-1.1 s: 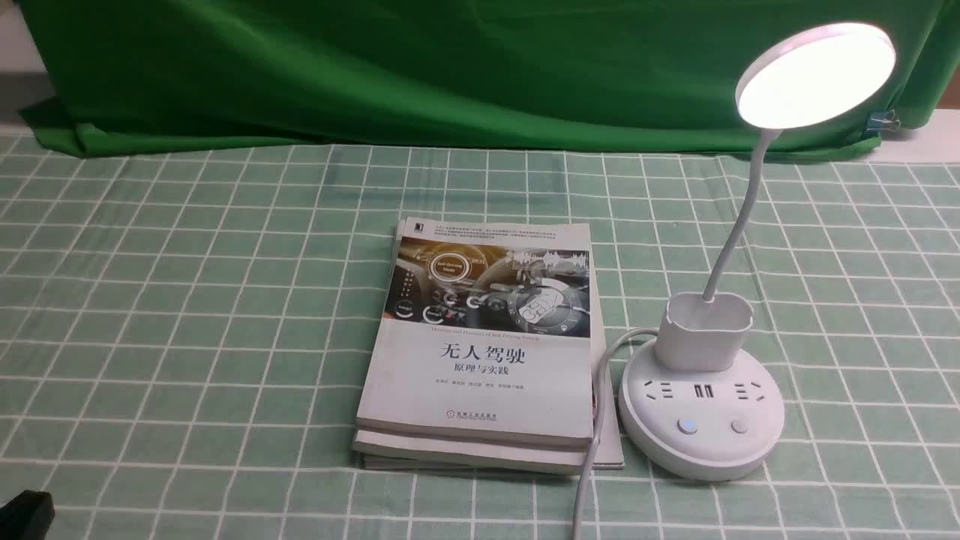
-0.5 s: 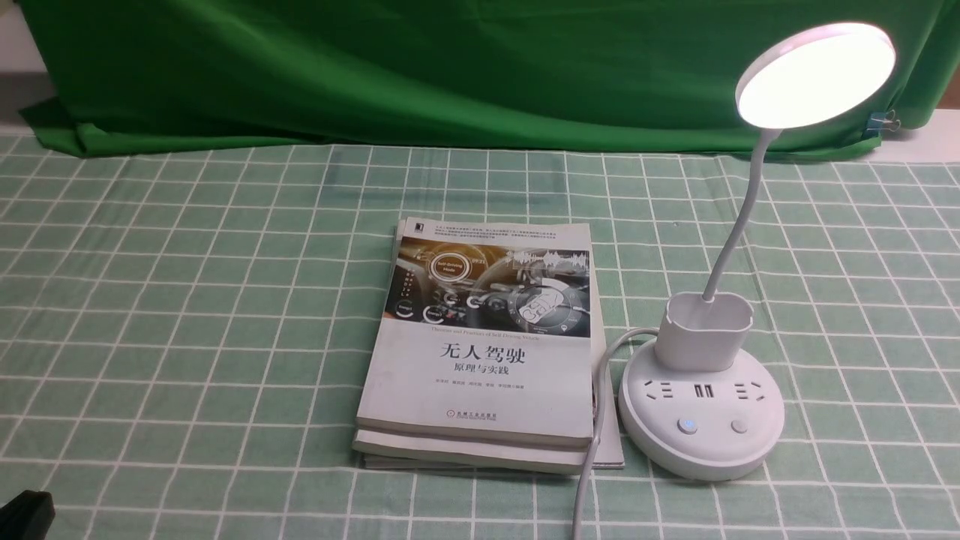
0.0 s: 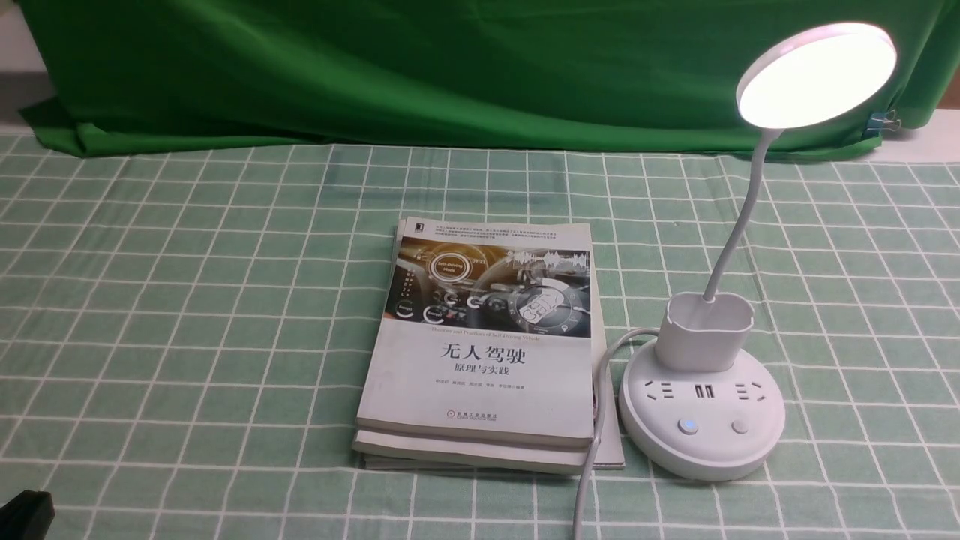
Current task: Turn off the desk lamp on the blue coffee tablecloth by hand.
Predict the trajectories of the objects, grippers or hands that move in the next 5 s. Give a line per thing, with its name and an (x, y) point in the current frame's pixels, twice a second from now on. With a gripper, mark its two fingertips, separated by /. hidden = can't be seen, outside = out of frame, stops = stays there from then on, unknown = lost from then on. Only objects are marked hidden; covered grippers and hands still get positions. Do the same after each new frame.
robot's right gripper: outside outside (811, 418)/(816, 417) (750, 412)/(755, 411) (732, 404)/(736, 404) (740, 395)/(744, 394) (735, 410)/(739, 409) (745, 401)/(749, 400) (740, 416)/(744, 415) (756, 383)/(760, 382) (848, 468)/(854, 467)

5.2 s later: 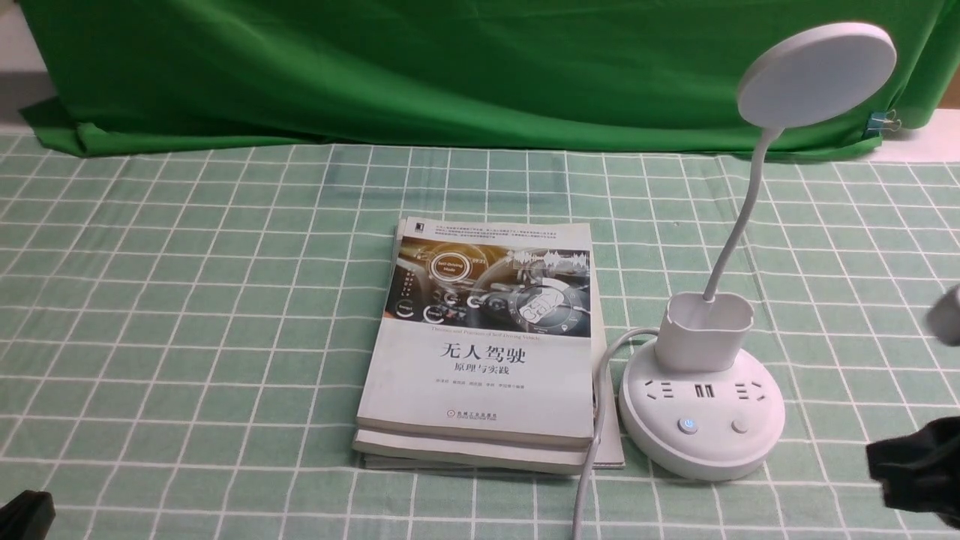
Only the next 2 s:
robot's right gripper: (877, 467)/(885, 466) outside outside outside outside

